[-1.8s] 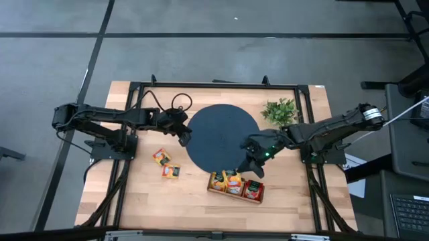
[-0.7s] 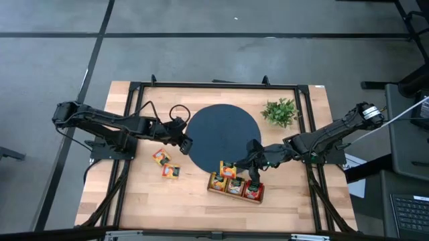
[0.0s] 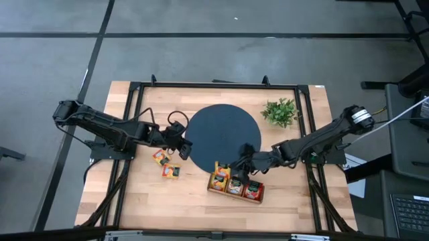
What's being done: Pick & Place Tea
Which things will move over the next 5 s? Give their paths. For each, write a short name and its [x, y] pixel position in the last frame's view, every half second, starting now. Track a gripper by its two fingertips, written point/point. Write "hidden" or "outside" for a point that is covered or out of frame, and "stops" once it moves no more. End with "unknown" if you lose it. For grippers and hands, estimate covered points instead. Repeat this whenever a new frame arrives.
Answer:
yellow tea packet: [223, 170] [221, 174] [220, 178] [219, 181] stops
yellow tea packet: [171, 171] [171, 171] [171, 171] [171, 171] [171, 171] [171, 171] hidden hidden hidden [188, 167] [191, 168]
robot's left gripper: [192, 144]/[192, 144] [193, 144]/[193, 144] [193, 144]/[193, 144] [193, 144]/[193, 144] [182, 159]/[182, 159] [165, 172]/[165, 172] [166, 170]/[166, 170] [170, 173]/[170, 173] [178, 170]/[178, 170] [183, 168]/[183, 168] [188, 166]/[188, 166]
robot's right gripper: [229, 167]/[229, 167] [225, 174]/[225, 174] [226, 174]/[226, 174] [225, 174]/[227, 172] [222, 176]/[223, 174] [211, 168]/[212, 166] [198, 165]/[199, 164] [195, 161]/[197, 160] [198, 160]/[199, 160] [197, 164]/[200, 162] [193, 164]/[198, 162]

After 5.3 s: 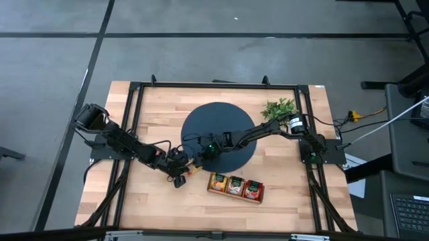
yellow tea packet: [193, 168] [192, 169] [192, 165] [191, 164] [191, 164] [194, 179] [213, 197] [217, 187] [220, 183] stops
robot's left gripper: [186, 171]/[186, 171] [186, 171]/[186, 171] [187, 165]/[188, 166] [186, 168]/[186, 168] [174, 171]/[174, 171] stops
robot's right gripper: [195, 163]/[199, 161] [194, 160]/[199, 157] [196, 164]/[199, 162] [198, 161]/[198, 161] [195, 161]/[195, 161] [197, 173]/[197, 173] [215, 192]/[215, 192] [219, 188]/[219, 187] [222, 175]/[222, 175] stops

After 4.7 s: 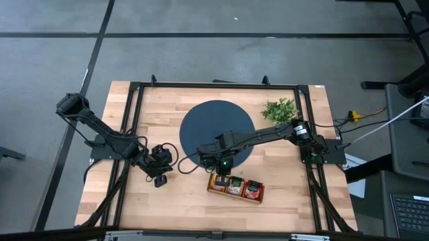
yellow tea packet: hidden hidden hidden [163, 158] [170, 158] [174, 156] [177, 157] [179, 156] stops
robot's left gripper: [172, 170]/[172, 170] [172, 170]/[172, 170] [155, 157]/[155, 157] [157, 156]/[157, 156] [163, 159]/[163, 159] [171, 158]/[171, 158] [175, 161]/[175, 161] [179, 157]/[179, 157] [182, 158]/[182, 158] [182, 158]/[182, 158] [185, 162]/[185, 162]
robot's right gripper: [223, 175]/[223, 175] [223, 176]/[223, 174] [214, 176]/[215, 174] [202, 167]/[202, 166] [189, 160]/[190, 160] [188, 156]/[190, 155] [186, 155]/[191, 155] [190, 155]/[195, 155] [187, 154]/[191, 153] stops

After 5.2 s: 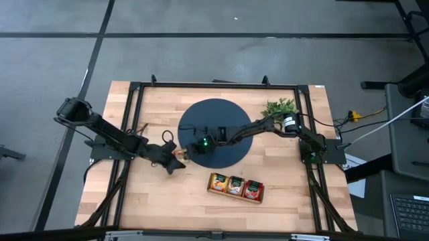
yellow tea packet: [181, 155] [190, 169] [200, 184] [209, 187] [219, 181] [221, 179] [219, 181] stops
robot's left gripper: [186, 167]/[186, 167] [175, 182]/[175, 182] [174, 182]/[174, 182] [173, 183]/[173, 183] [174, 182]/[174, 182] [175, 181]/[175, 181] [175, 181]/[175, 181] [175, 181]/[175, 181] [176, 179]/[176, 179] [177, 177]/[177, 177] [183, 162]/[183, 163]
robot's right gripper: [189, 154]/[189, 154] [190, 163]/[190, 163] [197, 175]/[197, 175] [220, 178]/[220, 178] [224, 173]/[224, 173] [223, 171]/[224, 171] [221, 173]/[222, 172] [217, 173]/[219, 171] [199, 175]/[199, 173] [230, 174]/[228, 171] [268, 164]/[264, 160]

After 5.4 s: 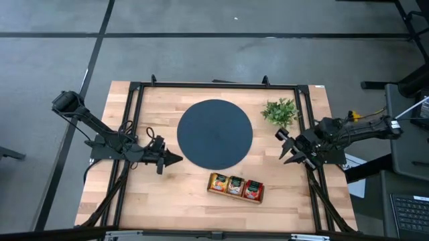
robot's left gripper: [183, 159]/[183, 159] [183, 161]/[183, 161] [183, 160]/[183, 160] [183, 156]/[183, 156] [165, 149]/[165, 149] [149, 145]/[149, 145] [153, 138]/[153, 138] [164, 129]/[164, 129] [170, 134]/[170, 134] [170, 142]/[170, 142] [170, 142]/[170, 142]
robot's right gripper: [283, 163]/[279, 159] [286, 158]/[283, 154] [272, 146]/[270, 143] [268, 144]/[267, 141] stops

